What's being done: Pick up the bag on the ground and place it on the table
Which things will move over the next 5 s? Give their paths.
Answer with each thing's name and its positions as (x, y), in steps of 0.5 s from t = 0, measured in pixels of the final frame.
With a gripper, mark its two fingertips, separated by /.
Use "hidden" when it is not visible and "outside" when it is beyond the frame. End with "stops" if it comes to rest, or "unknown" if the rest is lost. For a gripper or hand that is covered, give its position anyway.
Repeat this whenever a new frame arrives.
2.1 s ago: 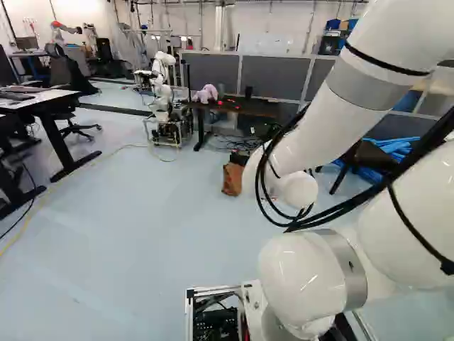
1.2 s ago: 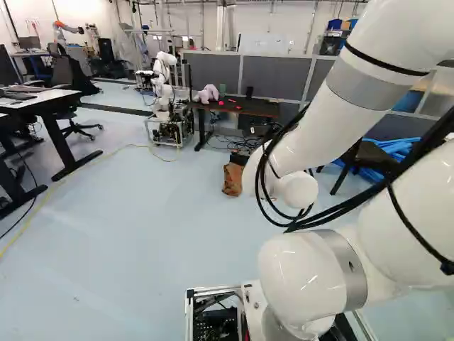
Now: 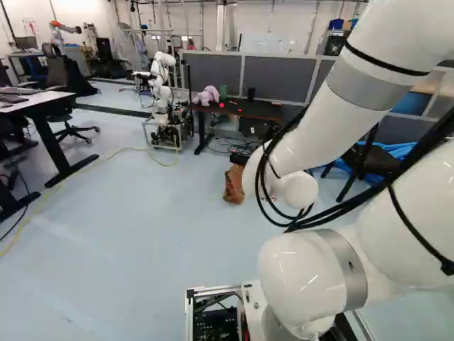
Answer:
brown paper bag: (235, 185) (236, 190) (238, 195) (231, 204) (229, 215) (233, 227) (237, 234) stops
robot's right gripper: (235, 153)/(266, 152) (235, 153)/(266, 152) (235, 153)/(266, 152) (235, 153)/(266, 152) (235, 153)/(266, 152) (235, 153)/(266, 152) (233, 151)/(264, 150) (230, 151)/(259, 150) (228, 158)/(255, 157) (227, 165)/(252, 164) (224, 171)/(248, 170)

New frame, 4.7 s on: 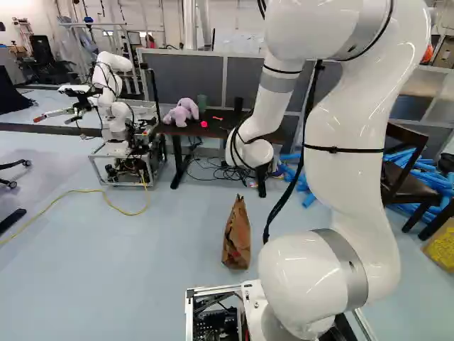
robot's right gripper: (226, 167)/(251, 166) (224, 175)/(248, 175) (225, 186)/(249, 186) (225, 191)/(249, 195) (225, 194)/(247, 203) (225, 198)/(247, 207) (224, 203)/(246, 212) (224, 209)/(245, 217) (224, 215)/(245, 223) (224, 220)/(245, 228) (223, 223)/(244, 231)

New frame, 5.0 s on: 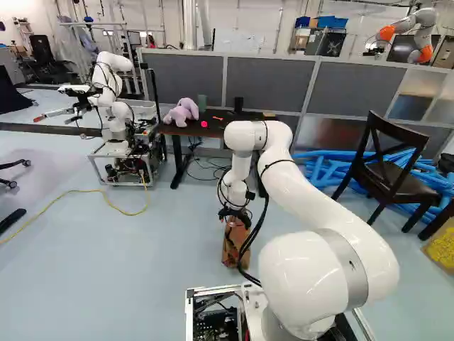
robot's right gripper: (223, 223)/(244, 231) (224, 225)/(243, 233) (230, 230)/(235, 232) (232, 230)/(233, 231) (233, 228)/(234, 228) (233, 227)/(234, 227) (235, 227)/(236, 227) (236, 228)/(237, 228) (237, 226)/(238, 227) (238, 225)/(239, 225) (240, 223)/(241, 224)

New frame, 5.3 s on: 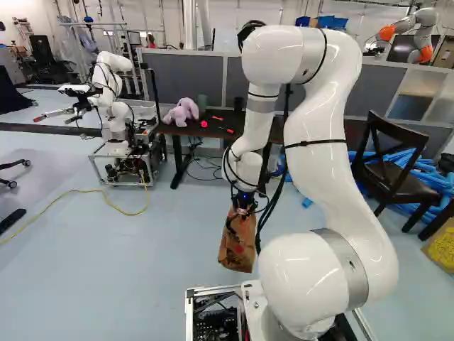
brown paper bag: (238, 239) (239, 236) (240, 233) (240, 230) (242, 227) (243, 222) (244, 218) (245, 213) (245, 205) (245, 196) (245, 188)
robot's right gripper: (241, 222)/(242, 223) (241, 218)/(243, 218) (242, 215)/(243, 216) (244, 212)/(245, 212) (246, 209)/(247, 210) (247, 205)/(248, 206) (248, 198)/(250, 198) (250, 191)/(252, 191) (250, 183)/(252, 184) (250, 175)/(251, 176) (250, 168)/(251, 169)

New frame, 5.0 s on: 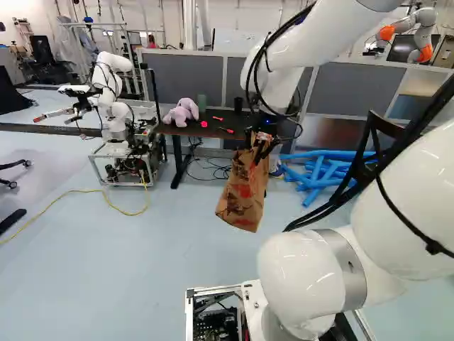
brown paper bag: (245, 188) (245, 183) (249, 173) (253, 164) (255, 159) stops
robot's right gripper: (250, 168)/(251, 169) (251, 162)/(252, 163) (254, 153)/(256, 154) (259, 145)/(260, 145) (262, 137)/(263, 138) stops

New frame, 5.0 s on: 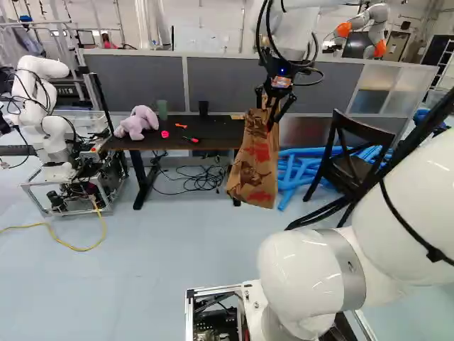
brown paper bag: (255, 158) (255, 158) (255, 158) (255, 158) (255, 158) (255, 158) (255, 158) (258, 155) (260, 150) (261, 143) (260, 137)
robot's right gripper: (262, 137)/(263, 138) (262, 137)/(263, 138) (262, 137)/(263, 138) (262, 137)/(263, 138) (262, 137)/(263, 138) (262, 137)/(263, 138) (262, 137)/(263, 138) (263, 135)/(265, 135) (266, 130)/(268, 131) (266, 125)/(267, 125) (262, 120)/(264, 120)

